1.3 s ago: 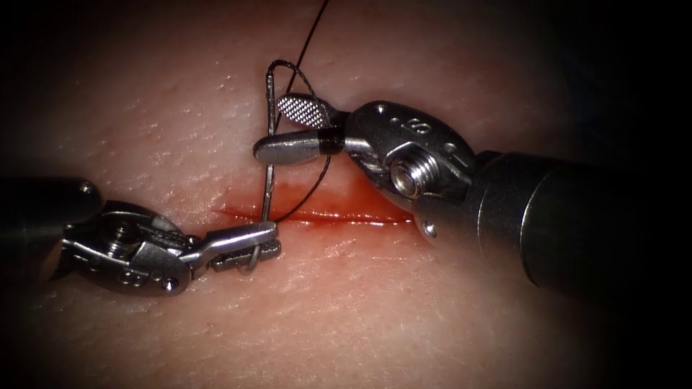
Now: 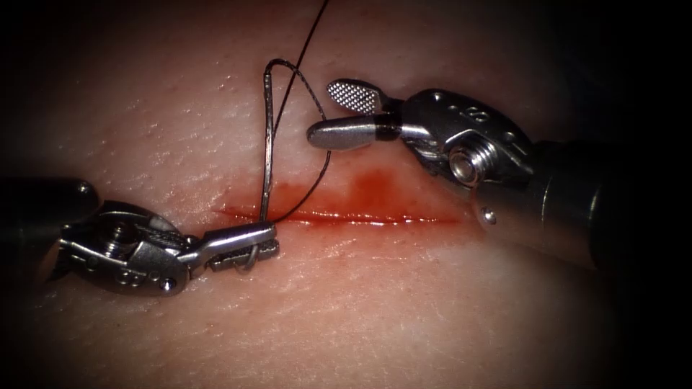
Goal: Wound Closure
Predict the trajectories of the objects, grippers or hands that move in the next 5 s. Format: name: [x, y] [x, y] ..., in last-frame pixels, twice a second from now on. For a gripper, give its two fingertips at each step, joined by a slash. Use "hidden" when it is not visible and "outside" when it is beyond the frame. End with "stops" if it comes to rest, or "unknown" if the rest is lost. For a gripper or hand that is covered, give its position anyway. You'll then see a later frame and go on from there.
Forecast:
curved suture needle: [267, 171] [269, 170] [271, 170] [273, 174] [276, 178] [278, 182] [280, 183] [282, 185] [282, 188] [282, 192] [286, 188]
left gripper: [275, 230]/[278, 249] [276, 228]/[280, 247] [278, 227]/[282, 246] [280, 230]/[284, 248] [283, 232]/[286, 251] [285, 235]/[288, 253] [288, 236]/[291, 254] [292, 237]/[294, 255] [274, 211]/[289, 259] [256, 186]/[284, 263] [251, 181]/[278, 264]
right gripper: [308, 135]/[328, 89] [308, 170]/[328, 114] [307, 197]/[326, 135] [299, 188]/[317, 135] [291, 180]/[308, 135] [280, 172]/[297, 135] [259, 169]/[277, 134] [238, 165]/[257, 133] [241, 160]/[254, 137] [244, 155]/[250, 142] [249, 146]/[255, 133]

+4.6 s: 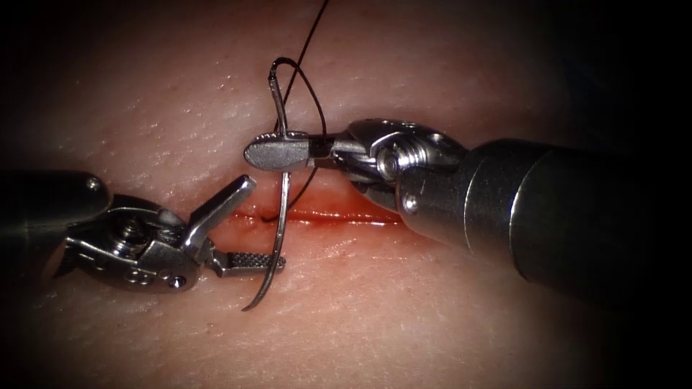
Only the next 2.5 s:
curved suture needle: [282, 192] [287, 186] [292, 183] [300, 192] [304, 205] [305, 218]
left gripper: [252, 180]/[283, 264] [251, 182]/[277, 264] [251, 189]/[270, 263] [255, 220]/[262, 256] [255, 235]/[255, 248] [252, 229]/[252, 242]
right gripper: [244, 155]/[250, 143] [250, 144]/[256, 130] [256, 135]/[262, 120] [263, 136]/[267, 119] [267, 141]/[270, 122] [268, 148]/[270, 128]

